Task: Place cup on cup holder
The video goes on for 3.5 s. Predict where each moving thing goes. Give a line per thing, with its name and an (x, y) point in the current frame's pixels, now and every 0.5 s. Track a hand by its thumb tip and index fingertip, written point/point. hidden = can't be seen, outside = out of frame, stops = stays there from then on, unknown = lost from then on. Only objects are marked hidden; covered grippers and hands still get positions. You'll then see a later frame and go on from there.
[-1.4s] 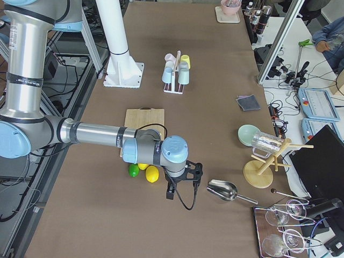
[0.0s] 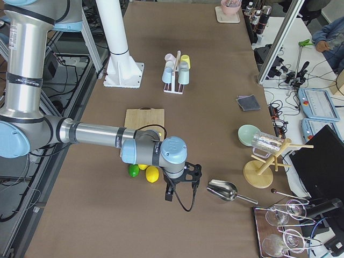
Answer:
human hand: (329, 48)/(328, 51) (329, 48)/(328, 51) (329, 48)/(328, 51) (329, 48)/(328, 51) (328, 48)/(326, 50) (318, 46)/(315, 48) (309, 44)/(305, 46) (304, 44)/(299, 45)

